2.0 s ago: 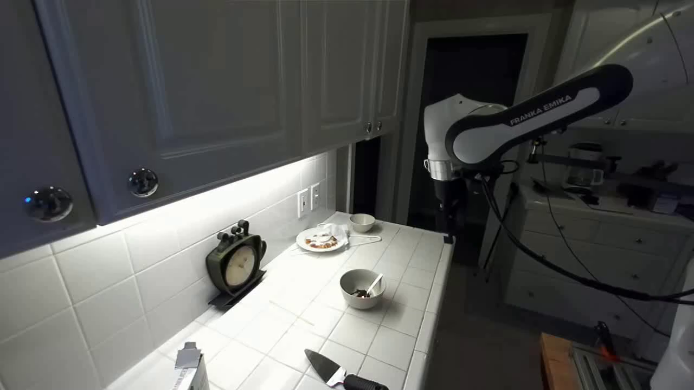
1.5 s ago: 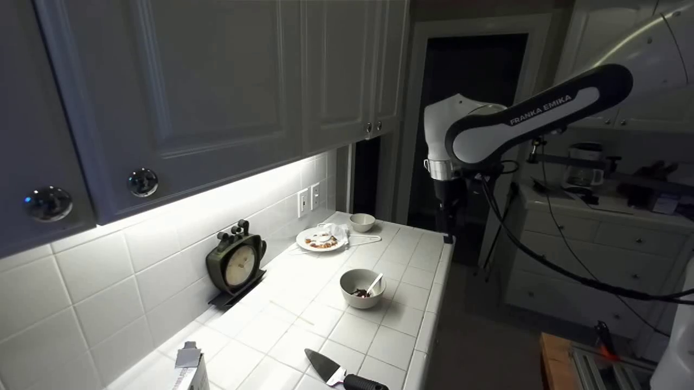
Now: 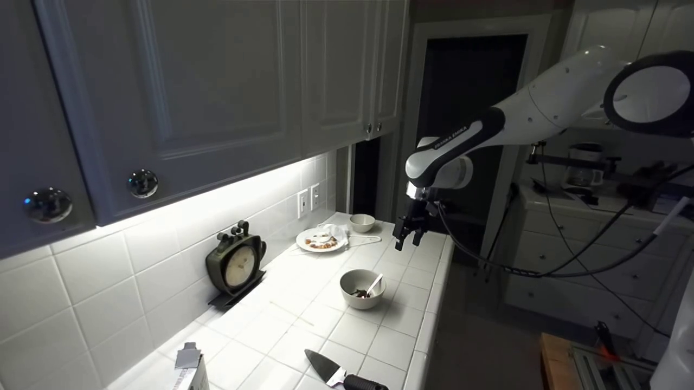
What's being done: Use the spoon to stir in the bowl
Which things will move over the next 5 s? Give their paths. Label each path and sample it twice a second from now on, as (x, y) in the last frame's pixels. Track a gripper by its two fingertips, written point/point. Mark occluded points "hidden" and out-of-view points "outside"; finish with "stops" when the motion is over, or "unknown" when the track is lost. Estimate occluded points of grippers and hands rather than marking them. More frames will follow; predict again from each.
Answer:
gripper: (415, 244)/(399, 249) (411, 251)/(395, 256) (402, 264)/(388, 268) (399, 271)/(386, 275) (393, 269)/(380, 271) (389, 272)/(378, 274) (388, 277)/(377, 279) (387, 279)/(377, 281) (384, 277)/(377, 278) stops

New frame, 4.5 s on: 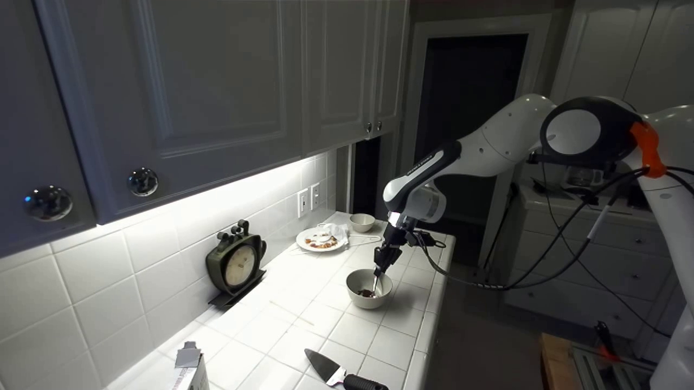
metal spoon: (374, 286) (376, 284) (377, 283) (379, 282) (384, 282) (382, 275) (380, 261) (383, 260) (383, 266) (381, 272) (377, 278)
gray bowl with dark food: (369, 289) (369, 289) (369, 289) (371, 289) (379, 289) stops
gripper: (381, 275)/(378, 276) (380, 274)/(376, 274) (378, 270)/(374, 270) (374, 266)/(373, 266) (375, 266)/(375, 267) (371, 254)/(371, 254) (373, 239)/(373, 239) (377, 239)/(377, 239) (377, 246)/(377, 247) (375, 253)/(375, 253) (372, 259)/(372, 260)

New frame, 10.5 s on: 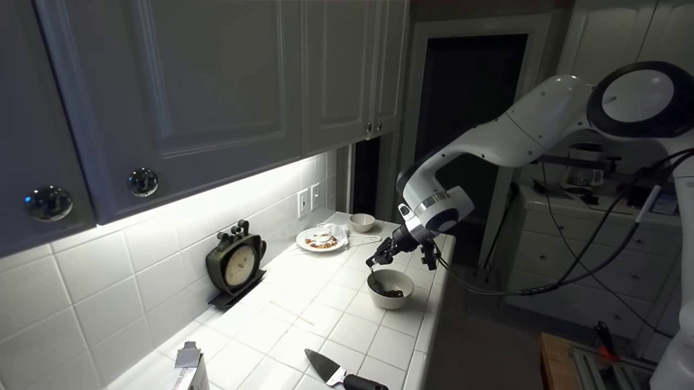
metal spoon: (375, 281) (376, 282) (377, 284) (383, 286) (388, 283) (387, 282) (382, 280) (382, 283) (382, 284) (383, 288) (389, 289)
gripper: (368, 265)/(368, 265) (367, 267)/(367, 267) (370, 270)/(370, 271) (374, 272)/(374, 272) (378, 268)/(378, 269) (379, 266)/(379, 267) (372, 264)/(372, 265) (372, 269)/(372, 270) (372, 269)/(372, 270) (373, 274)/(373, 275) (379, 277)/(379, 278)

